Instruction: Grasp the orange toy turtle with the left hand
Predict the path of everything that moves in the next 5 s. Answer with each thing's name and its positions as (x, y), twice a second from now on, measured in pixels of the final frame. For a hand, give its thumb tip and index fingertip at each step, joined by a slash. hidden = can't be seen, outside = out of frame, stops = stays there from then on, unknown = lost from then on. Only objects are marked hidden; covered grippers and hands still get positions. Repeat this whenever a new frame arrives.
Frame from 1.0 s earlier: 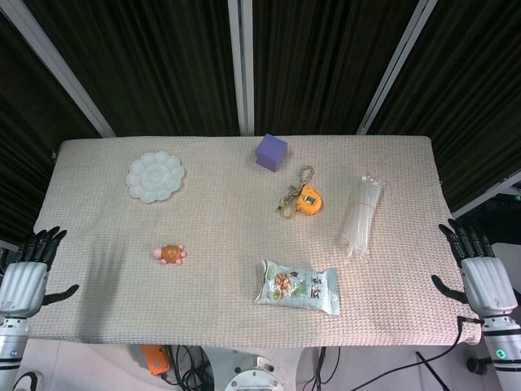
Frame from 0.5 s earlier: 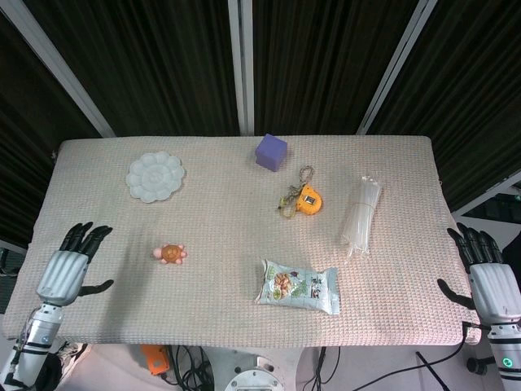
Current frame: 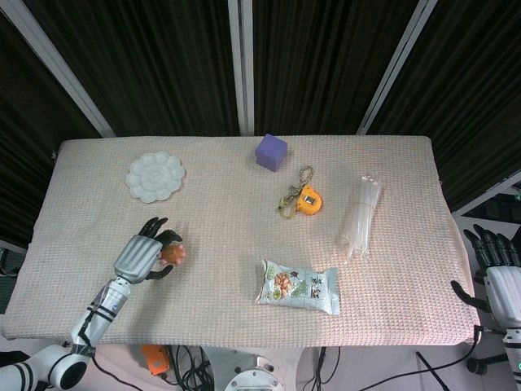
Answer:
left robot hand: (173, 266)/(182, 240) (173, 264)/(177, 245) (173, 261)/(173, 249) (175, 264)/(181, 239) (170, 269)/(179, 239) (169, 263)/(168, 250) (165, 265)/(165, 246) (161, 268)/(170, 228) (169, 262)/(173, 241) (169, 260)/(167, 250) (168, 259)/(165, 250)

